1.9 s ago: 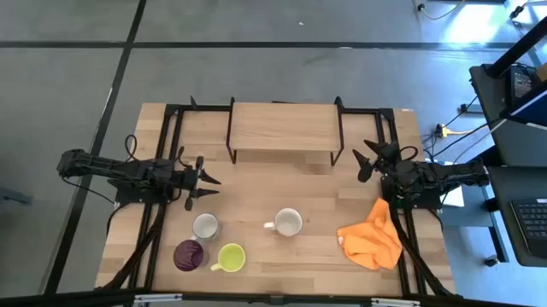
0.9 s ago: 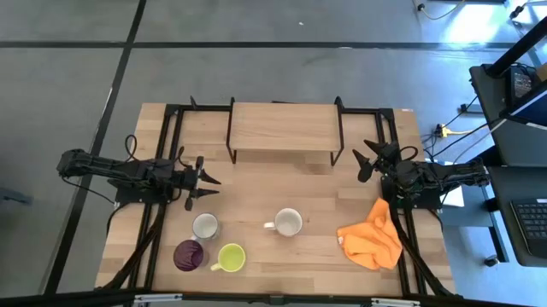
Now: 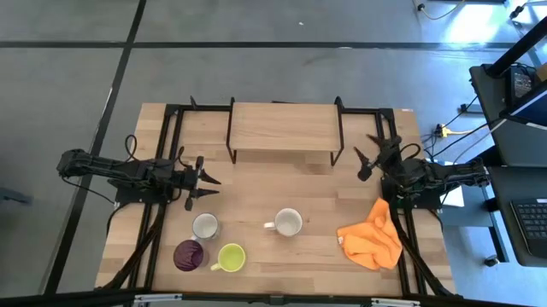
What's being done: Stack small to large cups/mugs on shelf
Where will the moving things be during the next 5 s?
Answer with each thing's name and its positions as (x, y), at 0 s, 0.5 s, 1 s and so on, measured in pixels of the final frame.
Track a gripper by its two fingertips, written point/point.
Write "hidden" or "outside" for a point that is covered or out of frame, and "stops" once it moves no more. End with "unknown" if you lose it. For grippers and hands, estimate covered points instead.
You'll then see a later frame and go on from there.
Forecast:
robot's left gripper: (221, 185)/(219, 193) (221, 185)/(219, 193) (221, 185)/(219, 193) (221, 185)/(219, 193) (221, 186)/(219, 193) (199, 160)/(193, 165) (156, 127)/(148, 133) (179, 163)/(178, 168) (185, 185)/(184, 191) (182, 235)/(181, 242) (181, 239)/(184, 247)
robot's right gripper: (352, 149)/(363, 137) (350, 153)/(356, 142) (390, 141)/(390, 118) (337, 124)/(346, 108) (314, 122)/(324, 102) (312, 120)/(322, 103) (312, 118)/(322, 103) (312, 117)/(322, 102) (306, 124)/(316, 108) (307, 125)/(317, 107) (306, 133)/(314, 114)

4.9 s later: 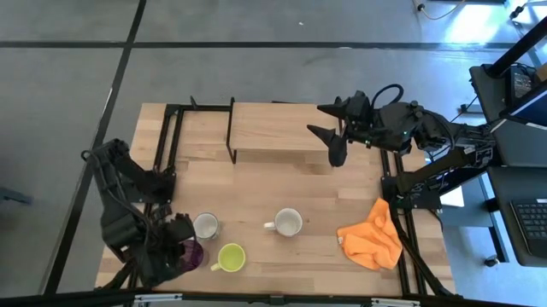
purple translucent cup: (190, 255) (190, 255) (190, 255) (190, 255) (190, 255) (189, 254) (187, 247) (213, 192) (244, 123) (246, 112) (246, 112)
robot's left gripper: (183, 240)/(185, 246) (178, 233)/(182, 243) (179, 234)/(182, 243) (182, 236)/(185, 245) (182, 235)/(185, 245) (181, 240)/(182, 243) (176, 234)/(177, 234) (210, 180)/(210, 180) (234, 112)/(234, 112) (239, 100)/(239, 100) (238, 100)/(238, 100)
robot's right gripper: (306, 129)/(315, 110) (305, 143)/(311, 123) (301, 148)/(307, 128) (297, 148)/(303, 129) (296, 148)/(303, 129) (297, 146)/(304, 127) (298, 143)/(306, 125) (311, 137)/(323, 122) (313, 137)/(327, 125) (319, 135)/(334, 126) (316, 135)/(332, 127)

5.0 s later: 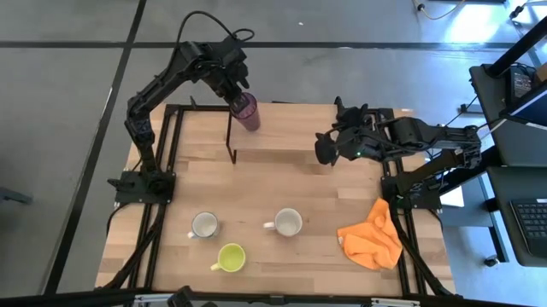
robot's left gripper: (238, 100)/(238, 100) (238, 100)/(238, 100) (238, 100)/(239, 101) (238, 101)/(239, 101) (237, 99)/(239, 101) (236, 98)/(237, 99) (234, 106)/(236, 109) (237, 96)/(239, 99) (216, 92)/(218, 94) (191, 171)/(193, 173) (202, 205)/(203, 208)

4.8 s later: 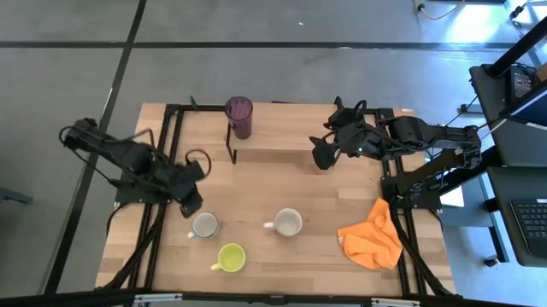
robot's left gripper: (201, 199)/(203, 202) (211, 205)/(212, 208) stops
robot's right gripper: (310, 139)/(323, 127) (306, 145)/(319, 134) (297, 133)/(310, 119) (291, 133)/(302, 116) (285, 154)/(289, 136) (291, 140)/(283, 125) (287, 144)/(281, 134) (287, 163)/(286, 156) (306, 166)/(309, 159) (310, 191)/(316, 183) (296, 206)/(301, 198)

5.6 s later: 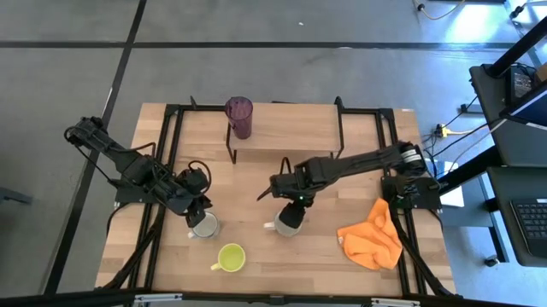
white and terracotta mug: (287, 223) (288, 222) (288, 222) (289, 208) (291, 185) (293, 161) (295, 132) (300, 119) stops
robot's left gripper: (210, 203)/(211, 206) (210, 203)/(211, 206) (210, 203)/(212, 206) (210, 202)/(212, 205) (211, 200)/(213, 204) (213, 197)/(214, 201) (213, 197)/(215, 200) (215, 192)/(217, 194) stops
robot's right gripper: (294, 217)/(299, 209) (294, 216)/(299, 209) (296, 215)/(299, 210) (296, 207)/(296, 205) (293, 186)/(294, 185) (297, 147)/(298, 145) (296, 116)/(296, 115) (311, 109)/(312, 108) (310, 113)/(311, 111) (308, 110)/(309, 108) (310, 102)/(311, 100)

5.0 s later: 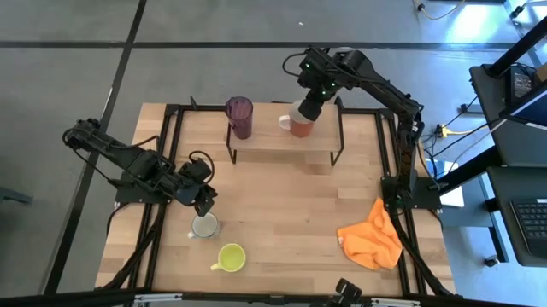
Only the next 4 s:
white and terracotta mug: (300, 119) (301, 118) (301, 118) (301, 118) (301, 118) (301, 118) (292, 120) (287, 122) (286, 122)
robot's left gripper: (215, 192)/(217, 195) (216, 190)/(218, 193) (226, 178)/(227, 180) (228, 150)/(230, 151) (219, 140)/(221, 141) (215, 140)/(217, 141) stops
robot's right gripper: (310, 102)/(311, 100) (307, 95)/(309, 92) (300, 95)/(300, 95) (320, 114)/(320, 114) (327, 114)/(327, 114) (319, 106)/(319, 106) (303, 107)/(303, 107) (300, 100)/(300, 100) (312, 120)/(312, 120)

